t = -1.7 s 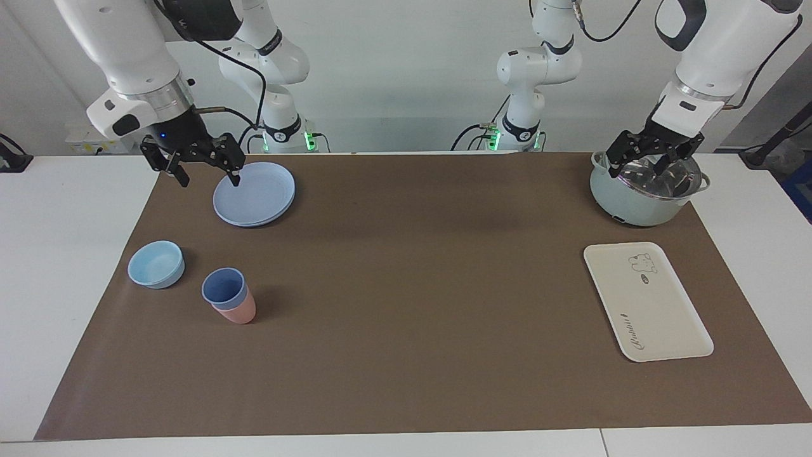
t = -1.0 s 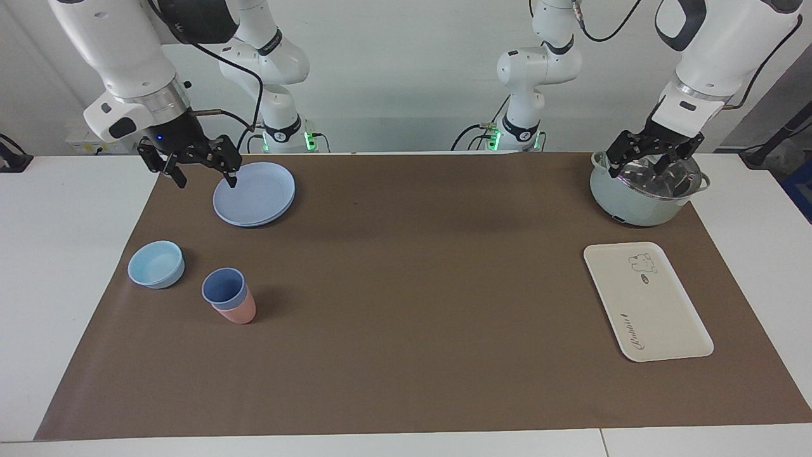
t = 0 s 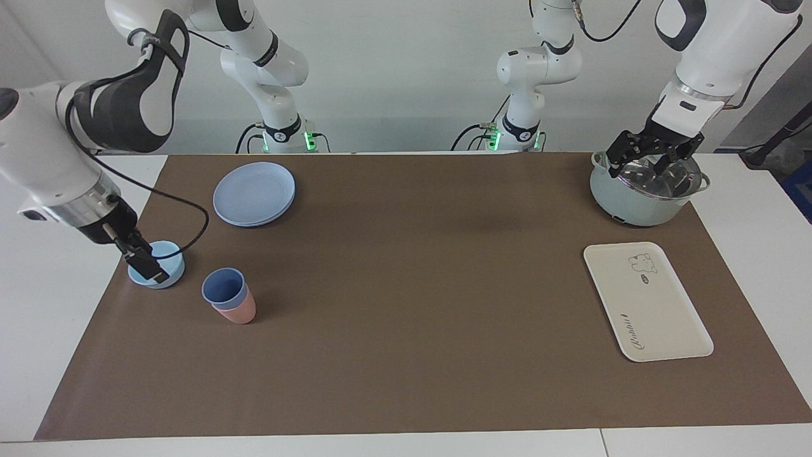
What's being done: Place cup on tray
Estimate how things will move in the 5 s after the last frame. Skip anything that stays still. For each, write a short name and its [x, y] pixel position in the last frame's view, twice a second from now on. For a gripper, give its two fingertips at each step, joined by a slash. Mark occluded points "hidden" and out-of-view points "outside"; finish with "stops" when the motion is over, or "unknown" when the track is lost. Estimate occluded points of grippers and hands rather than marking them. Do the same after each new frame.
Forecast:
blue cup: [227, 293] [227, 293] [227, 293] [227, 293] [229, 292] [232, 291] [232, 291] [232, 291] [245, 287] [271, 277] [301, 267]
pink cup: [233, 300] [233, 300] [233, 300] [233, 300] [235, 299] [237, 298] [237, 298] [237, 298] [247, 296] [271, 289] [300, 279]
robot's right gripper: [148, 254]/[163, 279] [168, 292]/[174, 323] [203, 299]/[205, 331] [228, 293]/[228, 327] [238, 287]/[235, 321] [240, 286]/[238, 319] [230, 288]/[222, 321] [245, 287]/[236, 321] [252, 286]/[245, 318] [273, 281]/[270, 307] [305, 269]/[306, 294]

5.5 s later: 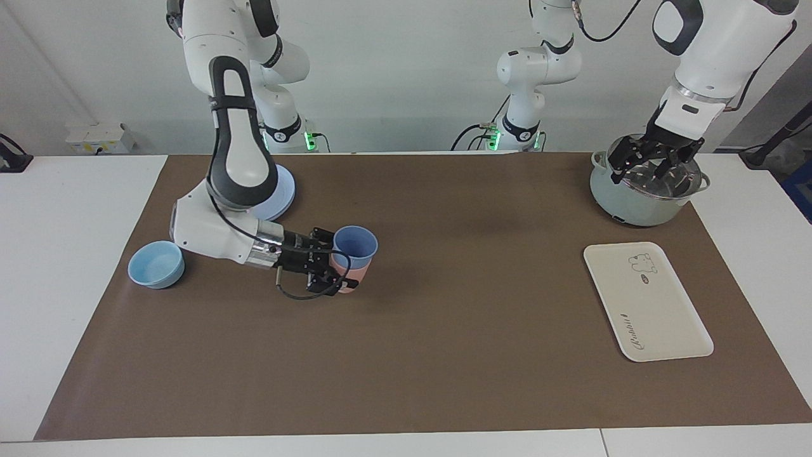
blue cup: [353, 255] [407, 236] [414, 235] [414, 237] [413, 239] [413, 239] [431, 229] [505, 212] [588, 214] [653, 231] [662, 250]
pink cup: [349, 268] [401, 249] [407, 248] [406, 250] [404, 252] [402, 254] [396, 259] [355, 273] [292, 295] [254, 294] [247, 285]
robot's left gripper: [617, 180]/[657, 176] [557, 192]/[588, 184] [484, 196]/[509, 189] [445, 225]/[466, 216] [426, 232]/[444, 224] [428, 239]/[432, 237] [443, 222]/[445, 222] [526, 199]/[528, 198] [613, 208]/[614, 208] [682, 225]/[684, 224] [684, 244]/[686, 243]
robot's right gripper: [356, 256]/[357, 283] [408, 236]/[409, 264] [412, 237]/[414, 265] [411, 240]/[412, 267] [411, 240]/[412, 268] [409, 243]/[409, 271] [409, 247]/[406, 276] [366, 263]/[357, 294] [307, 289]/[295, 320] [268, 286]/[254, 315] [261, 277]/[247, 304]

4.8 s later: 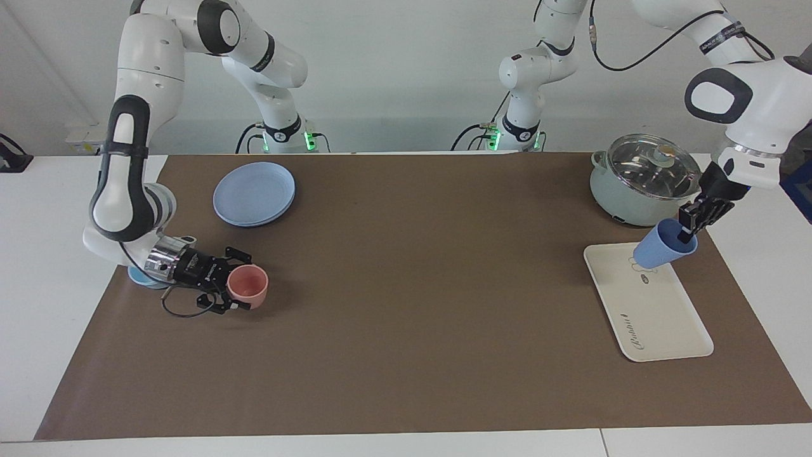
blue cup: [664, 245] [660, 256] [659, 268] [654, 278] stops
robot's left gripper: [685, 240]/[686, 240] [680, 251]/[682, 251] [678, 267]/[680, 267] [666, 279]/[675, 276] [669, 240]/[705, 237] [613, 202]/[654, 205] [573, 193]/[614, 194] [599, 163]/[643, 163] stops
robot's right gripper: [266, 279]/[253, 306] [263, 273]/[251, 300] [266, 267]/[250, 297] [253, 274]/[237, 303] [222, 268]/[215, 293] [192, 250]/[216, 262] [202, 230]/[240, 234] [221, 213]/[262, 213] [210, 190]/[257, 189] [194, 190]/[241, 190] [181, 184]/[229, 186]

